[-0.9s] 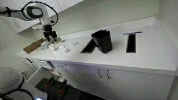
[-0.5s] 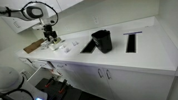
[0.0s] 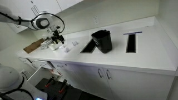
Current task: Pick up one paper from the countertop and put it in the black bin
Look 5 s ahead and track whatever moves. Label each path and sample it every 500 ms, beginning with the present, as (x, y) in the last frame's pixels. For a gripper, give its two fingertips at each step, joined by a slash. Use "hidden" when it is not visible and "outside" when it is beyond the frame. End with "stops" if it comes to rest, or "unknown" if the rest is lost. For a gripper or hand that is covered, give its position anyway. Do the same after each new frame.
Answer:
crumpled white paper: (67, 50) (67, 50) (67, 50) (66, 49) (67, 42) (69, 35) (74, 32) (80, 28) (88, 28) (96, 32) (100, 37)
gripper: (63, 43)/(58, 44) (68, 48)/(62, 48) (68, 49)/(65, 49) (67, 48)/(67, 48) (67, 42)/(67, 42) (67, 34)/(67, 34) (70, 27)/(70, 27) (73, 27)/(73, 27) (87, 24)/(87, 24) (94, 29)/(94, 29) (97, 30)/(96, 29)

